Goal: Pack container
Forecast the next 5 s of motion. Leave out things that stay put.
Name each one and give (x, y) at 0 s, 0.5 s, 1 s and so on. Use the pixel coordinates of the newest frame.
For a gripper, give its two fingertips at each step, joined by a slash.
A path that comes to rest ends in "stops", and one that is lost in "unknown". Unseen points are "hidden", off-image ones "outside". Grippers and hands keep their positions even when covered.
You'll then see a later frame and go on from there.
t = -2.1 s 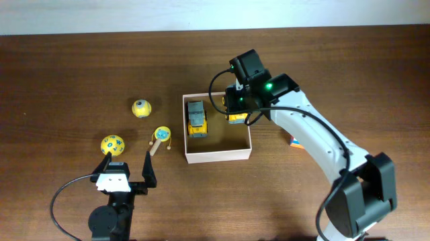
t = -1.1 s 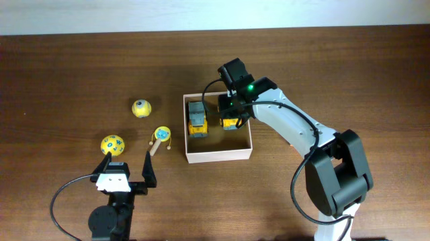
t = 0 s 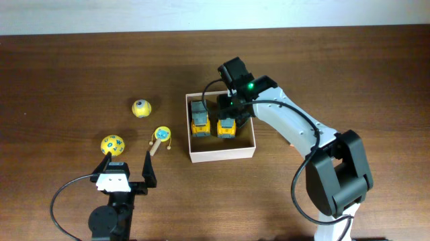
yellow and grey toy truck: (226, 120) (226, 120) (226, 120) (226, 120) (226, 120) (229, 122) (233, 120) (239, 122) stops
robot's right gripper: (221, 111)/(237, 109) (204, 108)/(214, 105) (210, 110)/(211, 110) (212, 113)/(212, 113) (215, 120)/(215, 120) (216, 119)/(217, 119) (221, 111)/(221, 110) (228, 113)/(228, 112) stops

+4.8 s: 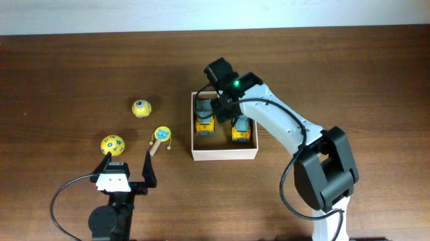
robot's right gripper: (228, 111)/(228, 111) (231, 126)/(231, 126) (236, 135)/(237, 135) (237, 140)/(237, 140) (238, 135)/(238, 135) (240, 131)/(240, 131) (236, 133)/(236, 133) (220, 120)/(220, 120) (218, 103)/(218, 103) (221, 108)/(221, 108) (224, 115)/(224, 115)

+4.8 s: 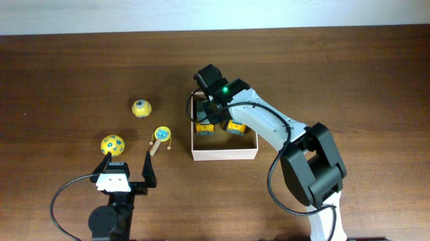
robot's right gripper: (222, 111)/(222, 111) (230, 116)/(230, 116) (232, 114)/(232, 114) (229, 103)/(231, 102) (260, 97)/(292, 93) (286, 109)/(317, 110) (284, 129)/(312, 137) (279, 134)/(304, 140) (293, 132)/(312, 138) (297, 134)/(308, 136) (296, 133)/(309, 136)

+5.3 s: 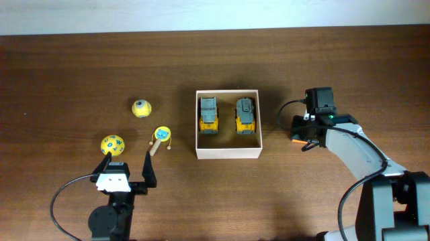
multicoloured puzzle cube: (300, 133) (296, 133) (277, 111) (250, 101) (235, 103) (228, 105) hidden (228, 118) stops
robot's right gripper: (296, 130)/(308, 132) (292, 133)/(303, 135) (280, 105)/(293, 105) (240, 96)/(253, 93) (225, 102)/(237, 100) (220, 102)/(233, 100) (221, 105)/(234, 104) (219, 104)/(236, 103) (220, 102)/(237, 101) (220, 94)/(239, 91) (219, 126)/(227, 123)

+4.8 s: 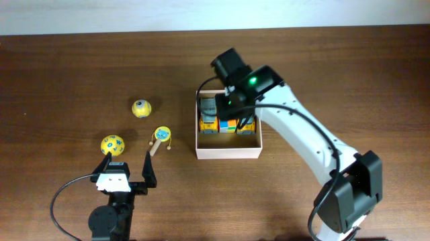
robot's left gripper: (113, 155)/(147, 153) (113, 155)/(147, 153) (113, 155)/(147, 153) (113, 155)/(147, 153) (113, 155)/(147, 153) (113, 155)/(147, 153) (113, 155)/(147, 153) (113, 155)/(147, 153) (113, 155)/(147, 153) (117, 154)/(151, 153) (125, 139)/(158, 140)
robot's right gripper: (223, 113)/(236, 110) (223, 138)/(231, 136) (223, 137)/(227, 136) (221, 135)/(224, 135) (223, 131)/(226, 130) (229, 121)/(232, 120) (228, 124)/(231, 124) (242, 94)/(247, 93) (311, 85)/(336, 92) (311, 100)/(344, 109) (311, 100)/(344, 109)

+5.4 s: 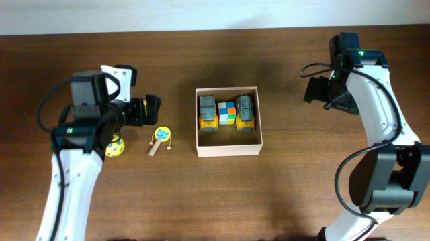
yellow ball with blue markings: (113, 145) (113, 145) (113, 145) (113, 145) (114, 145) (118, 144) (124, 140) (134, 110) (191, 111) (214, 126) (205, 133)
robot's left gripper: (128, 102)/(159, 102) (128, 128)/(157, 123) (97, 146)/(128, 133) (102, 156)/(131, 145) (109, 155)/(130, 148) (113, 154)/(130, 149) (117, 152)/(132, 146) (131, 118)/(146, 112) (186, 109)/(200, 112) (209, 120)/(222, 128) (203, 131)/(218, 140)

